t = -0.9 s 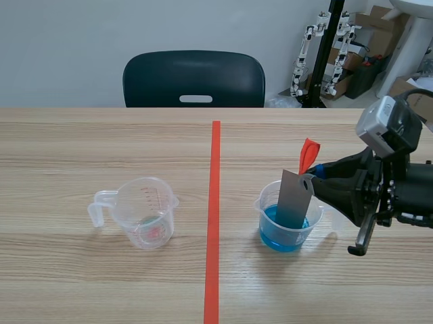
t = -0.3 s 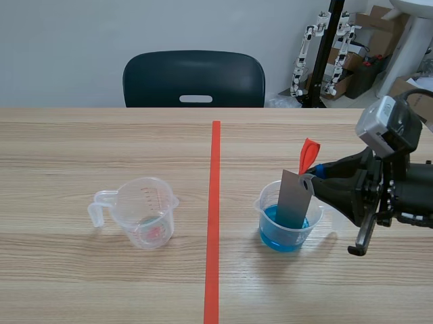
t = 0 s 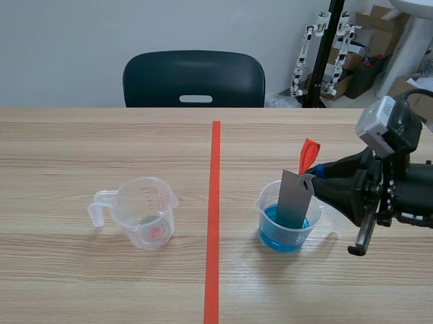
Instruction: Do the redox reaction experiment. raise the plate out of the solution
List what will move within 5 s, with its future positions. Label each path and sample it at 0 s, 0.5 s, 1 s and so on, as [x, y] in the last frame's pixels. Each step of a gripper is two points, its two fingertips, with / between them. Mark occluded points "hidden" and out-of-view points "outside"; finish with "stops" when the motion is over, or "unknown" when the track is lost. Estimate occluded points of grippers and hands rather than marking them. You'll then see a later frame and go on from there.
metal plate with red tape tab: [292, 204] [292, 204] [292, 205] [294, 184] [297, 164] [305, 151] [315, 121] [320, 101] [321, 93] [320, 91] [320, 90]
robot's left gripper: outside outside outside outside outside [50, 223]/[74, 291] [115, 178]/[115, 178] [167, 174]/[167, 174] [191, 143]/[191, 143] [233, 162]/[233, 162] [270, 155]/[270, 155]
robot's right gripper: [308, 179]/[309, 179] [308, 179]/[309, 179] [308, 178]/[308, 177] [315, 151]/[315, 151] [321, 125]/[321, 124] [335, 102]/[335, 101] [351, 59]/[351, 59] [358, 32]/[358, 31] [360, 29]/[360, 29] [360, 26]/[361, 26] [361, 24]/[361, 24]

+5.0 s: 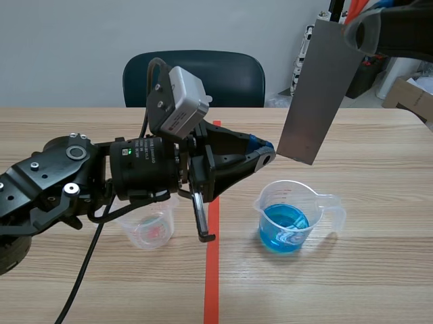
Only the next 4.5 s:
robot's left gripper: [270, 155]/[270, 155] [258, 182]/[258, 182] [243, 169]/[243, 169] [236, 163]/[236, 163] [236, 166]/[236, 166] stops

